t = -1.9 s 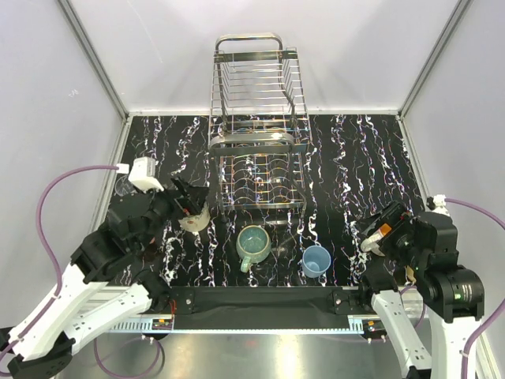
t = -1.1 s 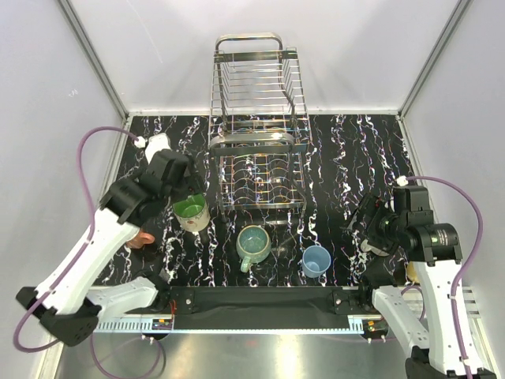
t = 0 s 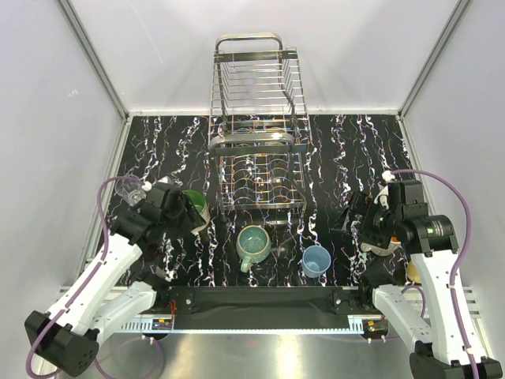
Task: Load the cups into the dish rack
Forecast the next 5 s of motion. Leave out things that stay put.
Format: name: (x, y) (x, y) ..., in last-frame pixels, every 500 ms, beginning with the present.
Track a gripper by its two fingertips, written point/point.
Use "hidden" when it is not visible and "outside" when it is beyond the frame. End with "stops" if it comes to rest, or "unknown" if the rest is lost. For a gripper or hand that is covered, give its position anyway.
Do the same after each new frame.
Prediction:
light blue plastic cup: (316, 261) (316, 261) (316, 261) (316, 255) (313, 219) (307, 182) (303, 144) (299, 135) (300, 134) (301, 120) (270, 85)
robot's left gripper: (190, 230)/(205, 222) (225, 239)/(242, 236) (224, 232)/(241, 228) (218, 231)/(236, 227) (226, 209)/(239, 211) (230, 167)/(236, 170) (272, 141)/(270, 127) (284, 132)/(279, 117) (289, 126)/(289, 112) (288, 118)/(295, 110) (240, 51)/(263, 48)
robot's right gripper: (332, 227)/(357, 238) (333, 241)/(352, 253) (326, 255)/(344, 263) (328, 259)/(334, 261) (330, 226)/(330, 226) (325, 186)/(325, 186) (320, 145)/(320, 145) (314, 137)/(314, 137) (314, 135)/(314, 135) (310, 139)/(321, 132) (336, 158)/(360, 160)

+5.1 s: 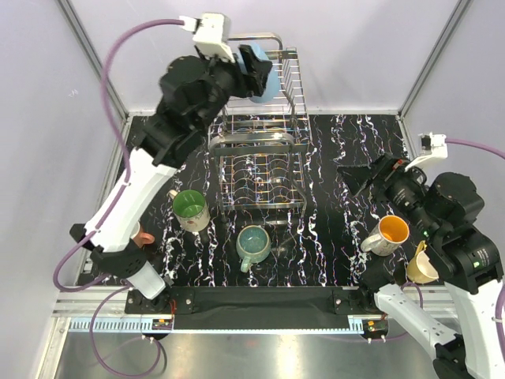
light blue plastic cup: (259, 74) (249, 62) (245, 61) (248, 68) stops
clear glass tumbler: hidden (130, 190) (130, 190) (130, 190) (130, 190) (130, 190) (130, 190) (130, 190) (130, 190) (130, 190) (134, 176)
robot's left gripper: (242, 59)/(267, 62) (234, 48)/(257, 52) (233, 47)/(255, 51) (237, 56)/(259, 60) (234, 56)/(262, 61) (199, 44)/(234, 49) (125, 113)/(155, 103) (116, 185)/(132, 173) (128, 186)/(141, 175) (133, 185)/(142, 177) (138, 182)/(138, 182)
robot's right gripper: (339, 167)/(363, 169) (337, 184)/(361, 187) (334, 188)/(358, 192) (334, 189)/(358, 193) (334, 190)/(359, 193) (334, 190)/(358, 194) (330, 193)/(357, 196) (324, 202)/(351, 206) (334, 210)/(364, 215) (336, 206)/(367, 209) (337, 204)/(368, 207)

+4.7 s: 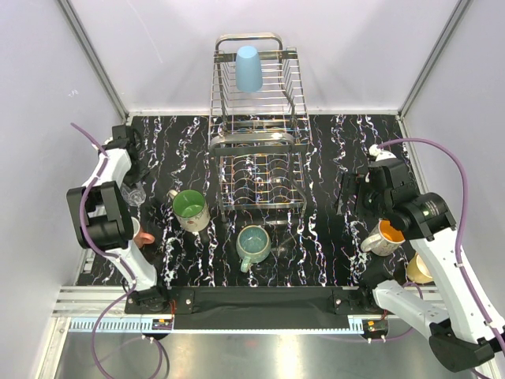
clear glass tumbler: (130, 190) (137, 163) (153, 124) (183, 90) (215, 97) (237, 104) (250, 111) (252, 110) (254, 102) (257, 91) (260, 83)
robot's left gripper: (135, 186)/(142, 179) (139, 178)/(139, 177) (145, 108)/(145, 108) (173, 99)/(173, 99) (205, 99)/(205, 99) (220, 105)/(220, 105) (234, 113)/(234, 113) (245, 118)/(226, 114) (214, 146)/(211, 140) (182, 160)/(199, 156) (168, 164)/(192, 160)
robot's right gripper: (336, 206)/(367, 209) (339, 200)/(370, 204) (330, 184)/(358, 184) (316, 145)/(329, 134) (259, 120)/(264, 112) (252, 118)/(258, 106) (249, 111)/(257, 101) (249, 109)/(256, 100) (244, 90)/(261, 83) (243, 89)/(266, 81) (250, 82)/(273, 74)

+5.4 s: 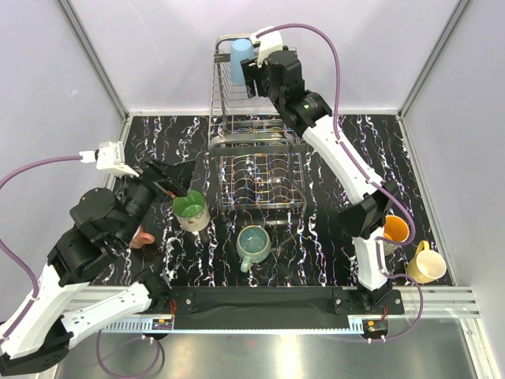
yellow mug: (425, 265) (425, 265) (425, 265) (425, 265) (425, 265) (425, 265) (425, 265) (425, 265) (425, 265) (426, 265) (431, 248)
robot's left gripper: (168, 165)/(195, 162) (166, 165)/(193, 160) (174, 160)/(202, 155) (167, 163)/(195, 157) (160, 174)/(188, 166) (175, 181)/(203, 176) (175, 183)/(202, 182) (173, 190)/(198, 193) (169, 193)/(195, 196) (171, 194)/(198, 197) (174, 194)/(200, 197)
robot's right gripper: (249, 77)/(273, 69) (249, 83)/(278, 72) (304, 75)/(342, 70) (360, 140)/(400, 142) (368, 174)/(403, 181) (407, 189)/(428, 205) (436, 225)/(444, 245) (434, 236)/(436, 254) (431, 246)/(431, 264) (428, 253)/(428, 259) (434, 248)/(434, 248)

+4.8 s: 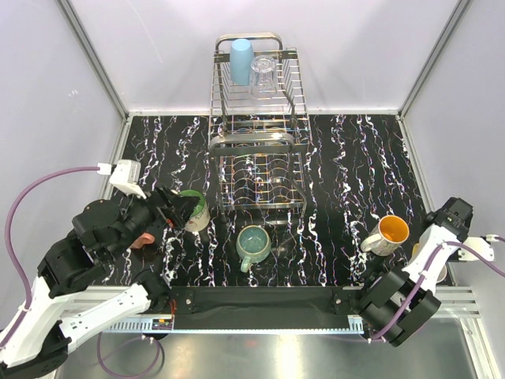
yellow mug: (427, 264) (428, 222) (397, 160) (347, 104) (316, 94) (299, 102) (296, 102) (272, 95) (252, 89) (243, 90) (240, 89)
robot's left gripper: (173, 194)/(199, 198) (178, 193)/(205, 196) (179, 184)/(205, 189) (193, 149)/(216, 151) (265, 138)/(275, 128) (290, 128)/(290, 117) (307, 124)/(307, 122) (288, 127)/(290, 126) (254, 119)/(258, 119) (244, 113)/(248, 113) (239, 111)/(242, 111)
robot's right gripper: (428, 259)/(428, 259) (437, 219)/(437, 219) (413, 155)/(413, 155) (353, 101)/(353, 101) (324, 93)/(324, 92) (313, 108)/(313, 108) (306, 110)/(306, 110) (324, 101)/(344, 92) (349, 120)/(379, 125) (351, 129)/(382, 133) (347, 136)/(379, 140)

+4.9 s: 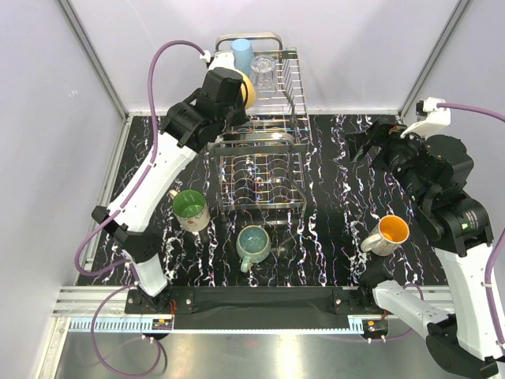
clear glass tumbler: (263, 77) (264, 75) (270, 67) stops
salmon pink mug with white interior: hidden hidden hidden hidden (131, 233) (131, 233) (131, 233) (131, 233) (132, 236) (133, 227) (134, 194)
robot's left gripper: (238, 111)/(242, 111) (240, 112)/(247, 111) (236, 111)/(254, 108) (217, 105)/(236, 102) (154, 153)/(177, 147) (137, 216)/(157, 205) (127, 227)/(149, 212) (127, 235)/(145, 220) (134, 235)/(144, 225) (138, 231)/(140, 229) (139, 181)/(141, 179)
robot's right gripper: (348, 136)/(379, 139) (346, 141)/(376, 145) (343, 144)/(373, 148) (338, 148)/(367, 152) (329, 152)/(357, 156) (323, 173)/(351, 176) (335, 184)/(366, 189) (335, 188)/(366, 190) (334, 190)/(364, 192) (333, 191)/(364, 192) (323, 185)/(351, 186)

